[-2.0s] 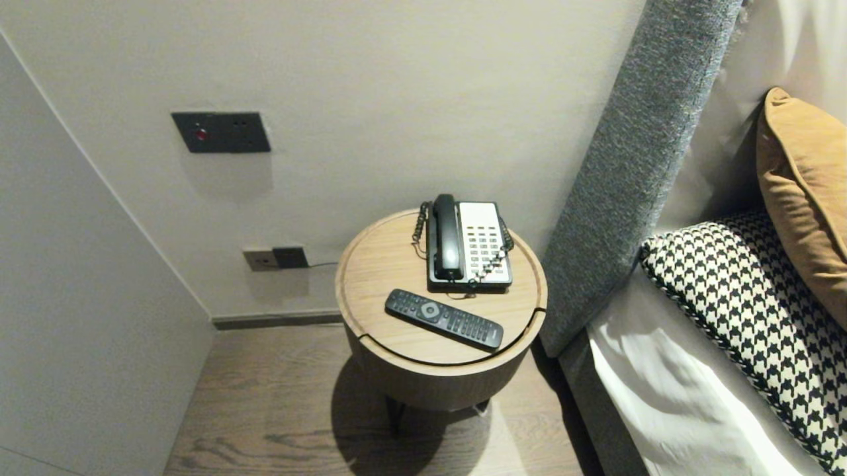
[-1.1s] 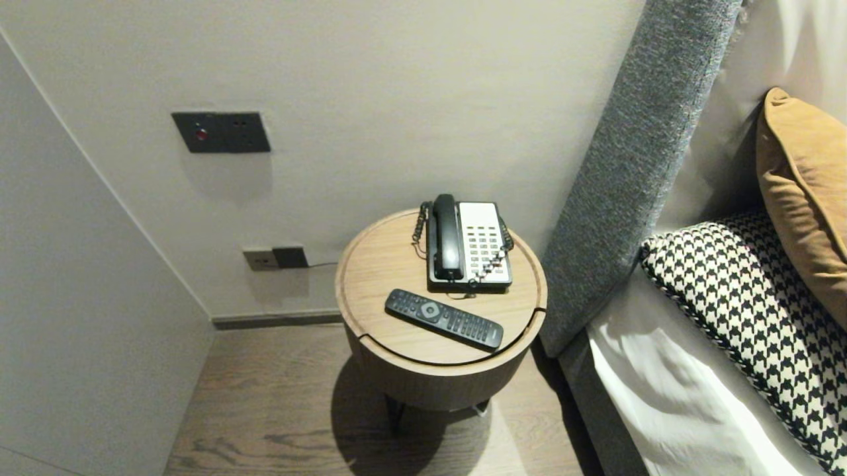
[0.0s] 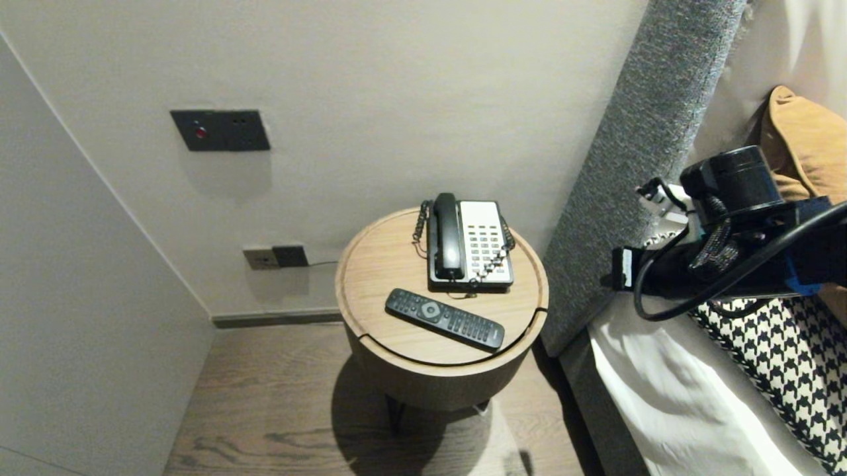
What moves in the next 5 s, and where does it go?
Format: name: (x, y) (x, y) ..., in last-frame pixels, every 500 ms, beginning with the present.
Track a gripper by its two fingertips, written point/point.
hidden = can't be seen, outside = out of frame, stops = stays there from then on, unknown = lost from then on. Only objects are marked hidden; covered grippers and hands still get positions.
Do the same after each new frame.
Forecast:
curved wooden drawer: (445, 338) (445, 338) (445, 338) (446, 344) (448, 353) (449, 362) (450, 365) (450, 365) (451, 371) (459, 400) (468, 426)
robot's right gripper: (596, 288)/(598, 288) (556, 309)/(558, 309) (536, 316)/(537, 316) (528, 326)/(529, 326) (532, 341)/(534, 341) (540, 364)/(542, 364) (554, 379)/(556, 379) (539, 364)/(541, 363) (533, 377)/(535, 377) (544, 408)/(546, 407) (559, 455)/(561, 454)

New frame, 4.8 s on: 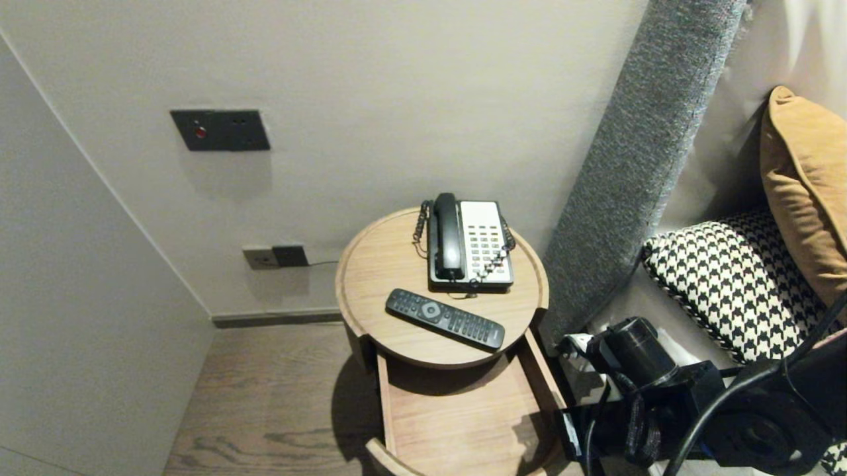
robot's right gripper: (555, 440)/(556, 440) (560, 460)/(562, 459) (541, 397)/(542, 397) (523, 322)/(524, 321) (497, 315)/(513, 290) (466, 337)/(485, 298) (448, 348)/(469, 304) (440, 344)/(462, 301) (435, 343)/(457, 301) (436, 344)/(454, 308) (441, 342)/(452, 321)

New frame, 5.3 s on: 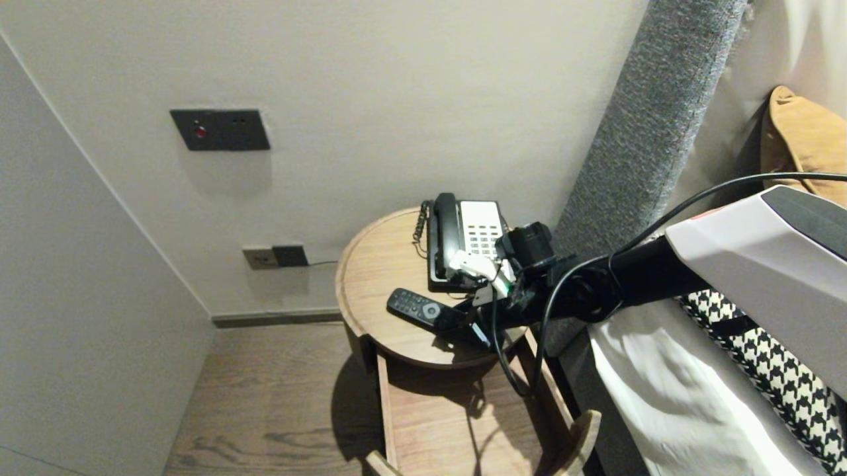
black remote control: (446, 321) (459, 351) (471, 381) (482, 409) (474, 420) (465, 432) (469, 430) (470, 415) (465, 407) stops
robot's right gripper: (440, 342)/(450, 320) (439, 342)/(450, 320) (464, 382)/(473, 354) (491, 444)/(497, 408) (487, 475)/(492, 435) (472, 469)/(477, 431) (481, 468)/(482, 430) (479, 443)/(479, 409) (467, 430)/(469, 398) stops

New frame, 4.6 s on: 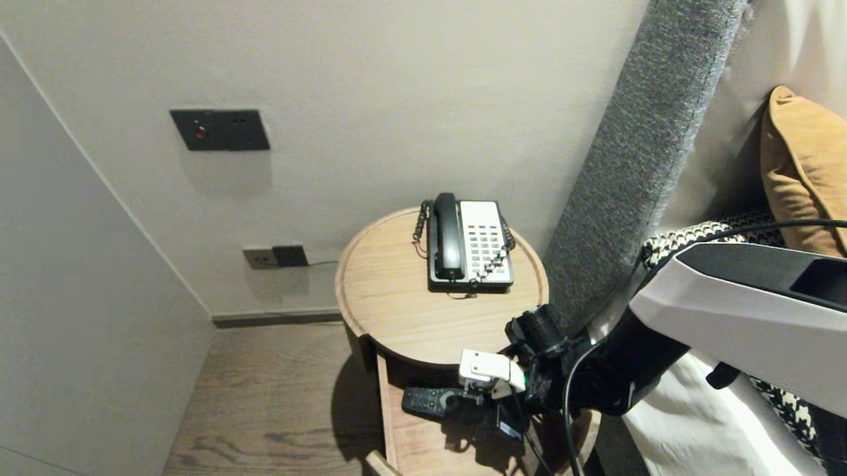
robot's right gripper: (465, 431)/(467, 401) (468, 432)/(470, 401) (469, 430)/(471, 400) (469, 429)/(472, 399) (470, 440)/(473, 392) (472, 446)/(476, 387) (478, 451)/(483, 383) (490, 447)/(497, 374) (506, 413)/(513, 374) (537, 383)/(538, 381) (590, 389)/(591, 388)

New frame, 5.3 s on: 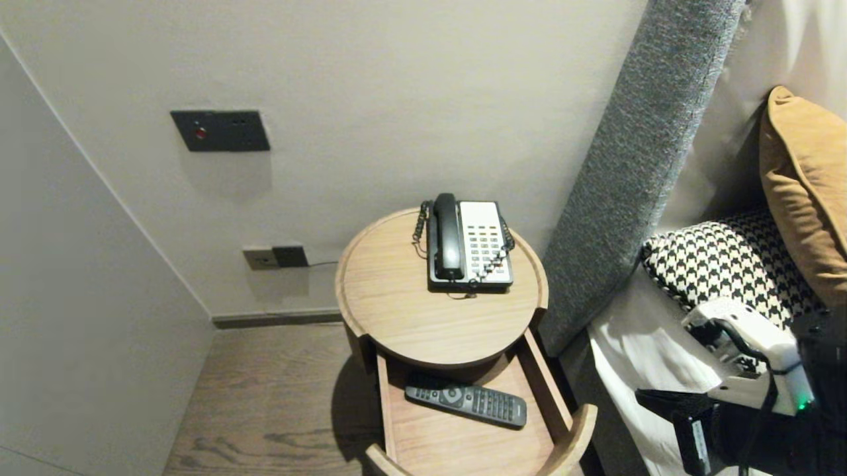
curved wooden drawer: (468, 427) (468, 427) (468, 427) (468, 427) (468, 427) (468, 426) (464, 415) (457, 389) (450, 362) (446, 346) (445, 343)
robot's right gripper: (631, 402)/(633, 400) (671, 420)/(674, 419) outside outside outside outside (568, 449)/(570, 449) (544, 403)/(546, 403) (535, 376)/(537, 376) (524, 361)/(526, 361) (525, 358)/(527, 358)

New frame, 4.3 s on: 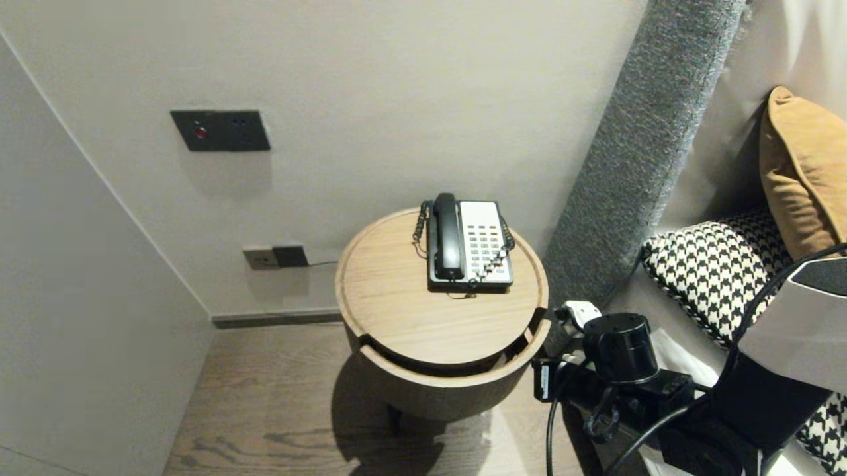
robot's right gripper: (528, 368)/(530, 368) (523, 356)/(525, 356) (537, 371)/(539, 371) (605, 387)/(607, 387) (733, 427)/(735, 427) outside outside outside outside outside outside

